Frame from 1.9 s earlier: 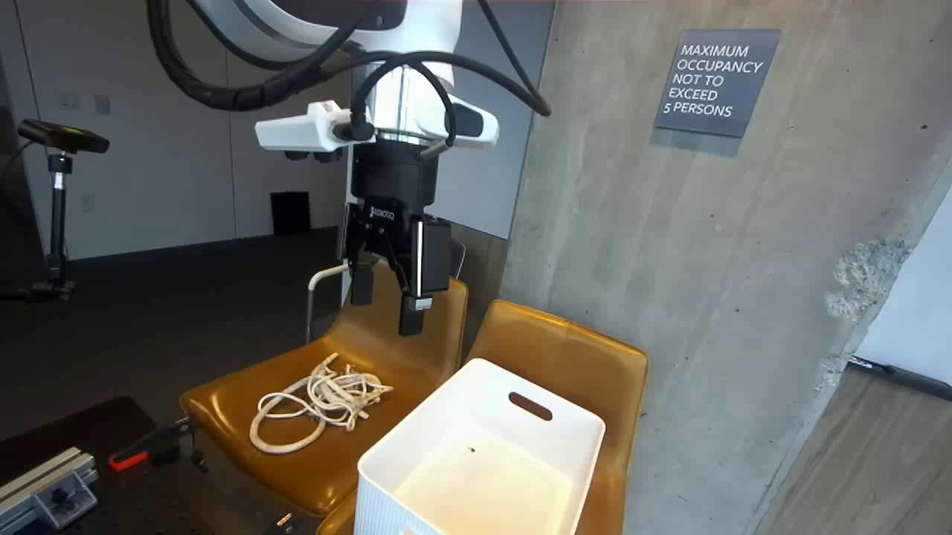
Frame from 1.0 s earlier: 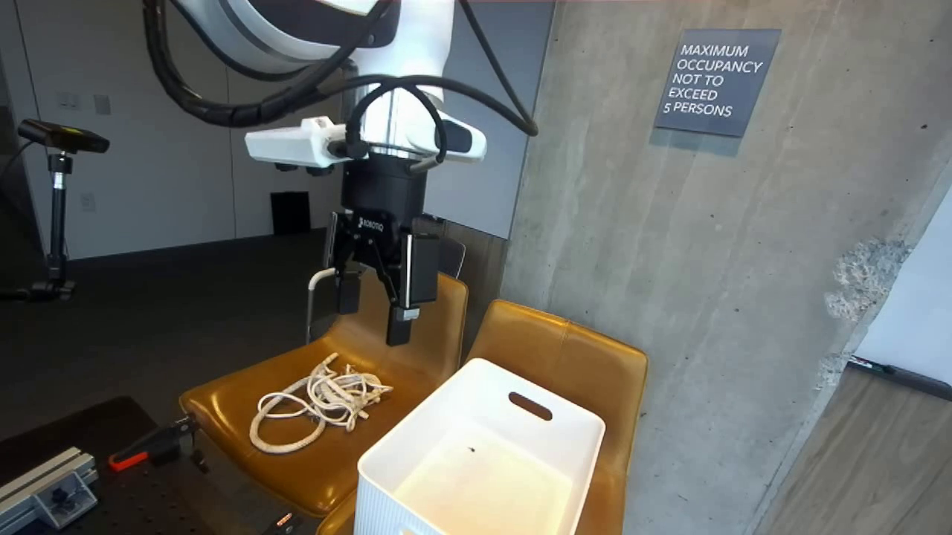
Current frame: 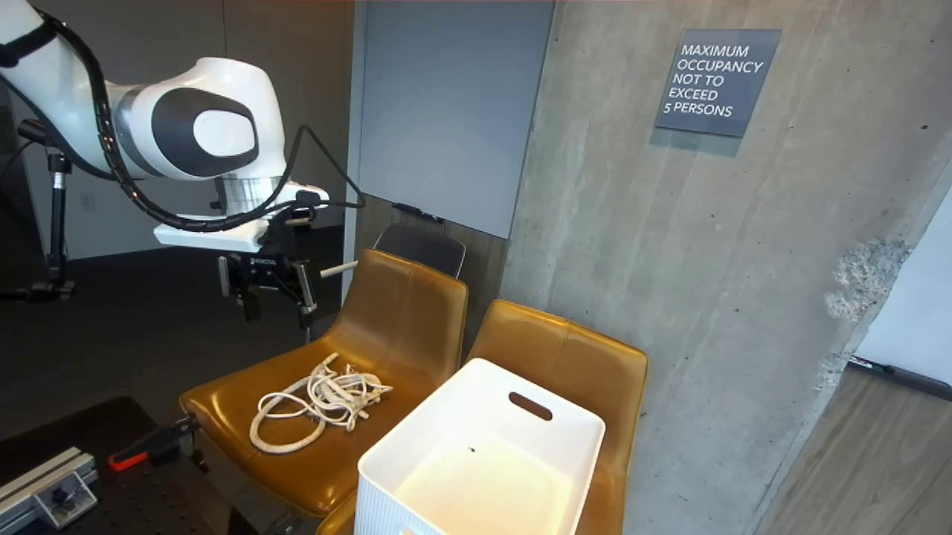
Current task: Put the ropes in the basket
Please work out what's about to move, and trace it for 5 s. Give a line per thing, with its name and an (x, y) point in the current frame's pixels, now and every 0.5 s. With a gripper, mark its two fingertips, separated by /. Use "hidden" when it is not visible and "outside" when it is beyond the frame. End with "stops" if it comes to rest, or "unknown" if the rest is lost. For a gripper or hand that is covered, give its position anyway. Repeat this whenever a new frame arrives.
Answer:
thick white rope: (305, 410) (305, 410) (305, 410) (305, 409) (306, 408) (308, 407) (322, 408) (334, 410) (345, 387) (357, 353) (369, 318)
tangled thin white rope: (338, 395) (338, 395) (338, 395) (336, 394) (334, 392) (335, 391) (344, 395) (352, 397) (363, 368) (375, 324) (388, 281)
short white rope: (341, 397) (341, 397) (341, 397) (340, 396) (338, 395) (338, 394) (346, 397) (353, 398) (359, 394) (365, 388) (371, 381)
gripper: (309, 326)/(260, 320) (327, 311)/(285, 311) (374, 356)/(336, 354) (360, 401)/(322, 397) (344, 406)/(305, 405) (348, 396)/(310, 399) (362, 422)/(340, 425) (363, 425)/(363, 425) (359, 414)/(359, 414) (362, 342)/(362, 342) (393, 256)/(393, 256)

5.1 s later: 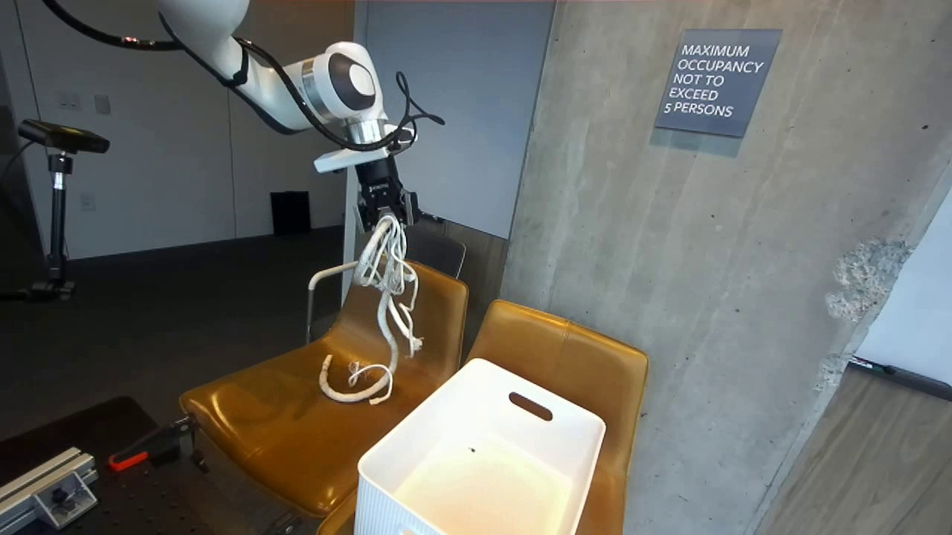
thick white rope: (370, 314) (431, 263) (491, 213) (517, 249) (509, 276) (488, 337) (475, 368) (447, 430) stops
tangled thin white rope: (390, 275) (460, 223) (530, 171) (569, 221) (553, 233) (553, 319) (551, 364) (506, 486) (503, 496) stops
short white rope: (372, 380) (363, 386) (354, 391) stops
gripper: (398, 244)/(398, 244) (449, 165)/(449, 165) (546, 105)/(546, 105) (593, 144)/(593, 144) (581, 183)/(581, 183) (571, 269)/(571, 269) (570, 309)/(562, 306) (584, 315)/(544, 303) (563, 346)/(509, 334) (495, 355)/(442, 360) (400, 340)/(351, 360)

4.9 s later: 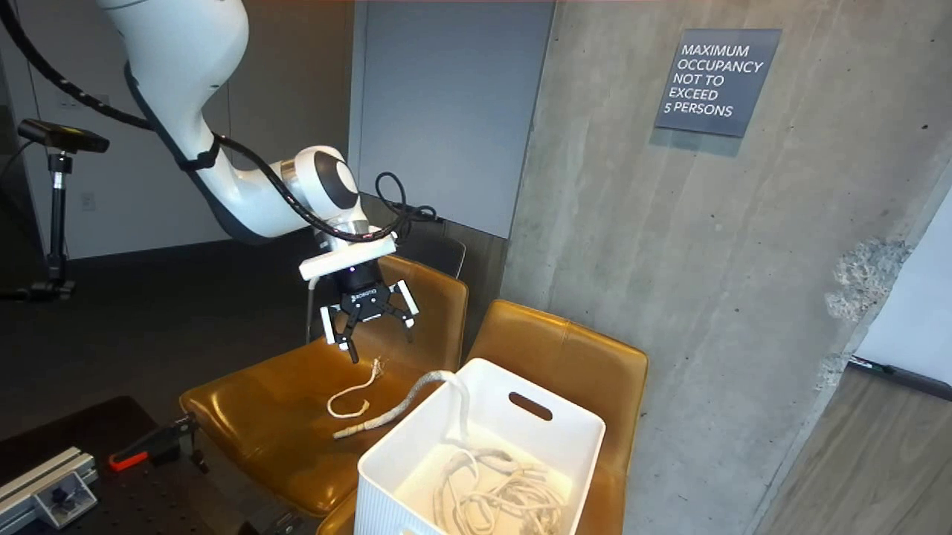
thick white rope: (445, 434) (445, 434) (445, 434) (445, 434) (445, 434) (450, 429) (455, 424) (462, 424) (471, 432) (480, 440) (477, 474)
gripper: (412, 341)/(363, 360) (366, 320)/(322, 342) (405, 313)/(367, 337) (436, 346)/(399, 370) (442, 367)/(407, 389) (448, 379)/(433, 389) (451, 366)/(446, 369) (475, 302)/(469, 305) (543, 293)/(535, 295) (527, 367)/(519, 366) (520, 366)/(500, 359)

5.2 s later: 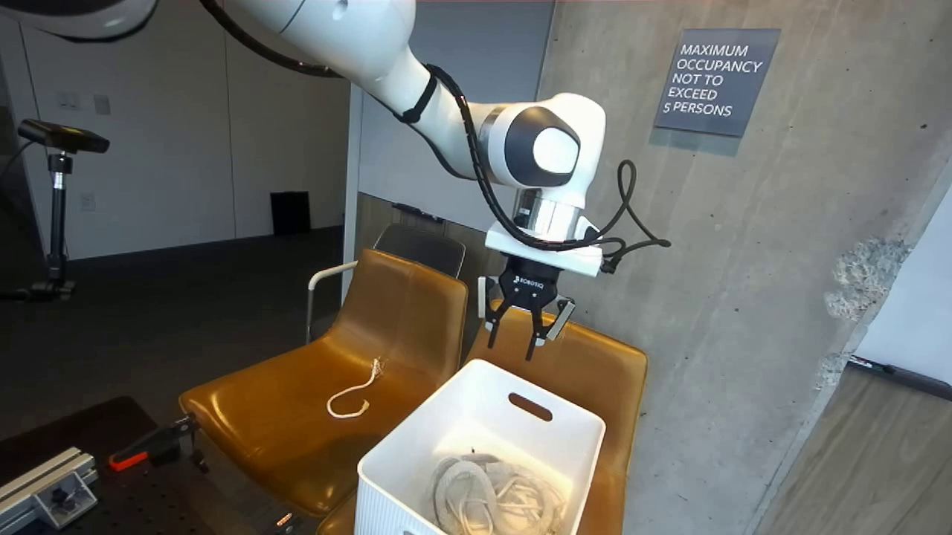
short white rope: (354, 391) (354, 391) (354, 391) (354, 391) (354, 391) (354, 391) (354, 391) (356, 394) (359, 395) (360, 391) (370, 358)
gripper: (527, 359)/(495, 349) (486, 346)/(436, 338) (400, 348)/(355, 345) (359, 335)/(319, 334) (374, 365)/(337, 363) (370, 402)/(334, 399) (370, 416)/(333, 413) (365, 424)/(345, 423) (357, 420)/(357, 420) (364, 404)/(364, 404) (384, 348)/(384, 348)

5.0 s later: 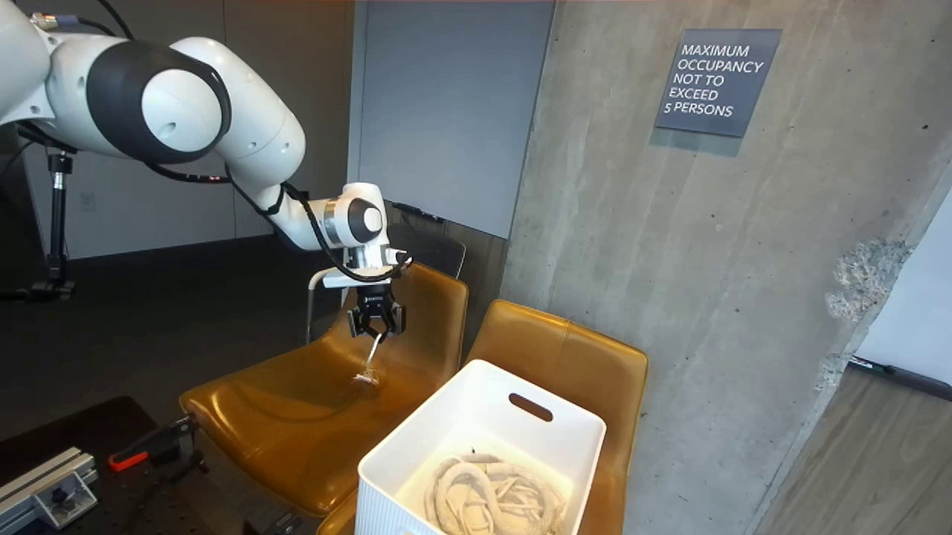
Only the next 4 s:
short white rope: (370, 358) (409, 340) (490, 313) (538, 334) (538, 406) (526, 463) (512, 496) stops
gripper: (384, 348)/(384, 348) (421, 299)/(421, 299) (505, 244)/(505, 244) (574, 273)/(574, 273) (565, 363)/(565, 363) (534, 389)/(532, 388) (550, 393)/(520, 378) (552, 392)/(502, 368) (534, 392)/(486, 368)

